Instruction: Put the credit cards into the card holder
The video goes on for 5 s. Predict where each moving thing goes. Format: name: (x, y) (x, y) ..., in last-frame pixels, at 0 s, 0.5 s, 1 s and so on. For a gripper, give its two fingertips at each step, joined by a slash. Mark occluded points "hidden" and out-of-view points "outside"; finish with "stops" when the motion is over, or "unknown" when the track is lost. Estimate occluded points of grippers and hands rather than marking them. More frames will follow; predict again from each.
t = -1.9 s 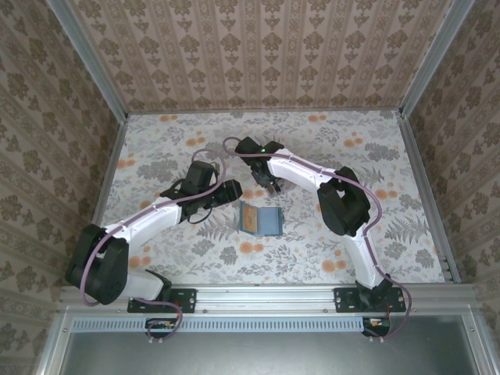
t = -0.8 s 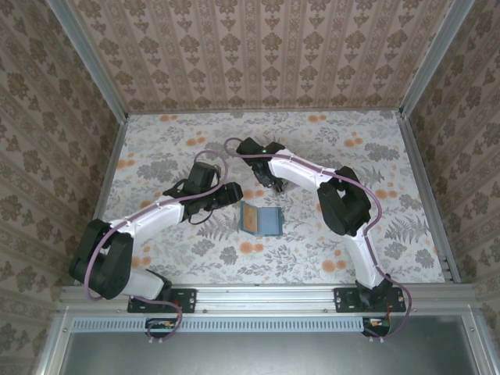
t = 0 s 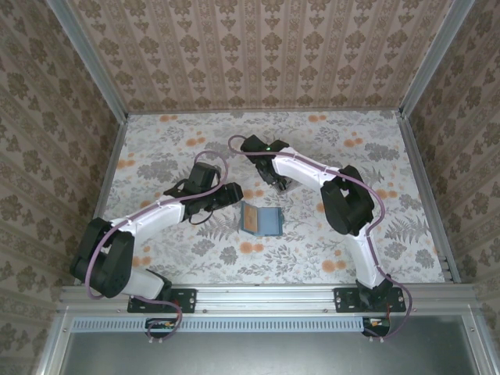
robot's right gripper: (280, 174)/(285, 171) (285, 172)/(288, 170) (287, 170)/(288, 169) (286, 169)/(286, 169) (281, 167)/(291, 162) (283, 172)/(293, 168) (283, 175)/(290, 172) (272, 182)/(279, 180) (270, 183)/(280, 179) (272, 184)/(282, 178) (277, 179)/(284, 174)

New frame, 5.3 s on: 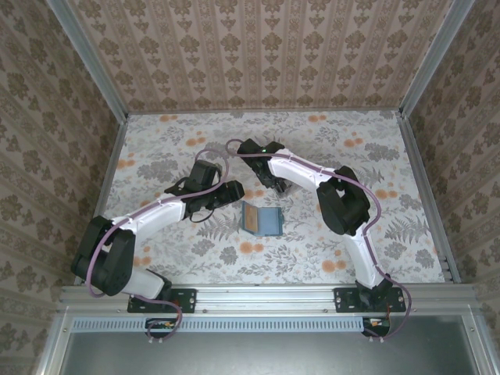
clear box of cards: (286, 179) (288, 178) (290, 178) (292, 177) (294, 176) stops
black credit card: (277, 188) (279, 188) (281, 187) (282, 186) (283, 183) (281, 178) (279, 169) (270, 164) (265, 161) (263, 170) (261, 185)
robot's left gripper: (224, 199)/(240, 193) (224, 199)/(240, 193) (224, 199)/(240, 193) (224, 199)/(240, 193) (224, 199)/(240, 193) (224, 198)/(241, 192) (228, 186)/(243, 179) (245, 162)/(252, 153) (258, 162)/(261, 157) (258, 160)/(258, 159) (243, 180)/(243, 180)
robot's right gripper: (279, 179)/(285, 174) (282, 177)/(287, 174) (285, 175)/(289, 172) (287, 173)/(288, 173) (287, 172)/(287, 171) (287, 168)/(287, 168) (285, 167)/(286, 167) (279, 164)/(279, 164) (272, 163)/(272, 163) (273, 163)/(275, 165) (277, 184)/(282, 187)

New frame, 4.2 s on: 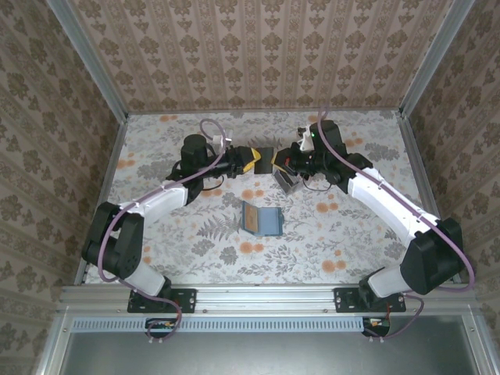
black credit card: (264, 160) (262, 176) (260, 191) (258, 207) (257, 210) (256, 213) (255, 216) (258, 217) (260, 218) (262, 220) (264, 221)
robot's left gripper: (259, 159)/(260, 157) (250, 169)/(250, 169) (247, 186)/(247, 186) (254, 204)/(254, 204) (250, 211)/(250, 211) (249, 213)/(249, 213) (252, 213)/(252, 213) (251, 217)/(251, 217) (255, 216)/(255, 216) (256, 218)/(260, 217) (253, 220)/(256, 219)
robot's right gripper: (273, 162)/(273, 162) (277, 165)/(280, 168) (269, 202)/(275, 205) (275, 214)/(280, 215) (281, 218)/(285, 218) stops

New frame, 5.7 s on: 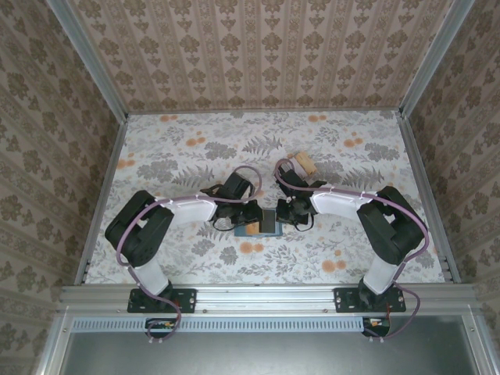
robot's left gripper: (259, 220)/(261, 219) (258, 221)/(262, 219) (244, 220)/(252, 216) (242, 213)/(252, 209) (229, 200)/(244, 196) (224, 196)/(240, 191) stops
robot's right gripper: (280, 221)/(283, 222) (280, 221)/(283, 222) (281, 221)/(284, 221) (278, 211)/(286, 213) (298, 168)/(318, 171) (298, 160)/(316, 167) (288, 172)/(304, 178) (291, 165)/(305, 164) (288, 171)/(299, 169) stops

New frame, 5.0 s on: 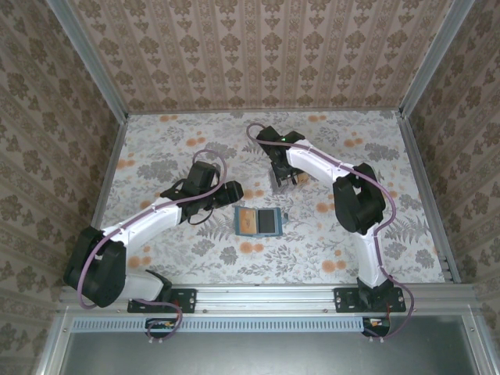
white credit card with black stripe: (278, 178) (281, 181) (282, 181) (282, 181) (284, 181) (287, 181) (287, 181) (289, 180) (290, 180) stops
robot's right gripper: (290, 173)/(300, 169) (295, 171)/(298, 169) (297, 168)/(297, 168) (292, 171)/(301, 168) (294, 174)/(303, 170) (298, 171)/(303, 169) (300, 169)/(304, 168) (298, 171)/(306, 167) (299, 171)/(307, 168) (302, 168)/(305, 166) (304, 165)/(304, 165)

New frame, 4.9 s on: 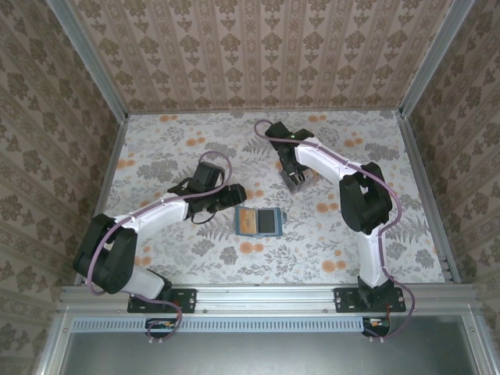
white credit card with black stripe: (292, 179) (293, 177) (292, 174) (286, 177) (269, 173) (260, 172) (262, 169) (263, 167) (263, 166) (263, 165) (260, 162)
robot's left gripper: (225, 203)/(242, 197) (226, 203)/(243, 197) (227, 201)/(244, 194) (232, 185)/(246, 176) (249, 173)/(256, 163) (253, 172)/(257, 164) (256, 163)/(256, 163) (256, 160)/(256, 160) (257, 161)/(257, 158) (257, 161)/(258, 157) (261, 160)/(261, 158)
robot's right gripper: (304, 165)/(304, 165) (301, 167)/(302, 167) (303, 161)/(303, 161) (292, 171)/(293, 171) (274, 172)/(274, 172) (267, 171)/(267, 171) (270, 173)/(271, 174) (264, 167)/(268, 170) (265, 166)/(266, 168) (266, 166)/(267, 167) (264, 161)/(265, 162)

